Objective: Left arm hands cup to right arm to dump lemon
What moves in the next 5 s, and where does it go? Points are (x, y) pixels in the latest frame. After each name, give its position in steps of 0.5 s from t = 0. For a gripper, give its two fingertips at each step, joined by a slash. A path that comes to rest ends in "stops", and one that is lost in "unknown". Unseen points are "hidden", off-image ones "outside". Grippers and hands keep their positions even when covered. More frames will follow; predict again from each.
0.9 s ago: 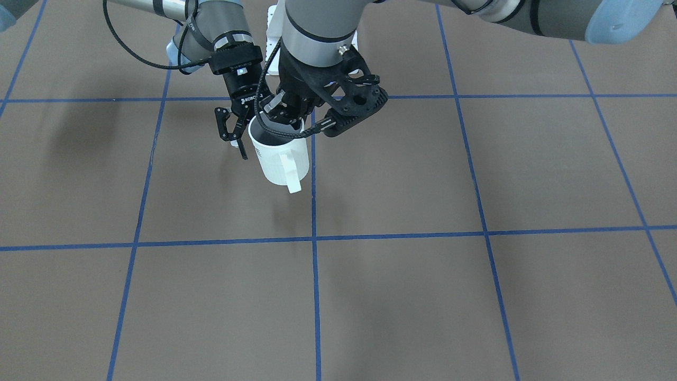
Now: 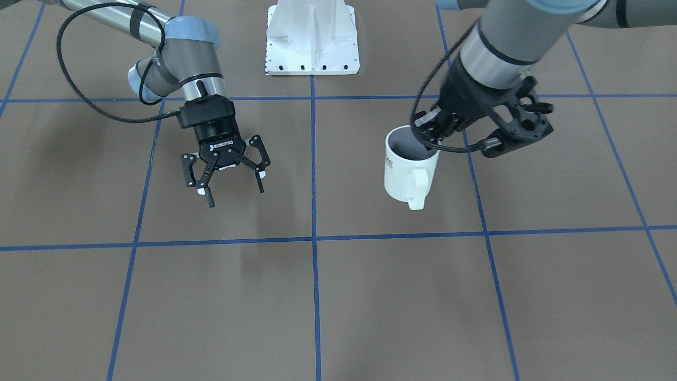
white mug: (409, 166) (487, 159) (531, 158) (547, 161) (549, 165) (552, 167) (555, 166) stops
robot's left gripper: (428, 144)/(426, 145) (518, 145)/(515, 146) (559, 144)/(557, 144) (571, 153)/(568, 153) (571, 158)/(568, 158) (571, 159)/(569, 158) (574, 157)/(572, 157) (587, 156)/(577, 156) (631, 149)/(593, 149) outside/(641, 132) outside
robot's right gripper: (260, 195)/(214, 208) (204, 237)/(154, 251) (136, 250)/(81, 263) (75, 236)/(22, 248) (56, 225)/(3, 238) (57, 223)/(4, 237) (59, 221)/(5, 233) (59, 220)/(5, 232) (46, 217)/outside outside outside

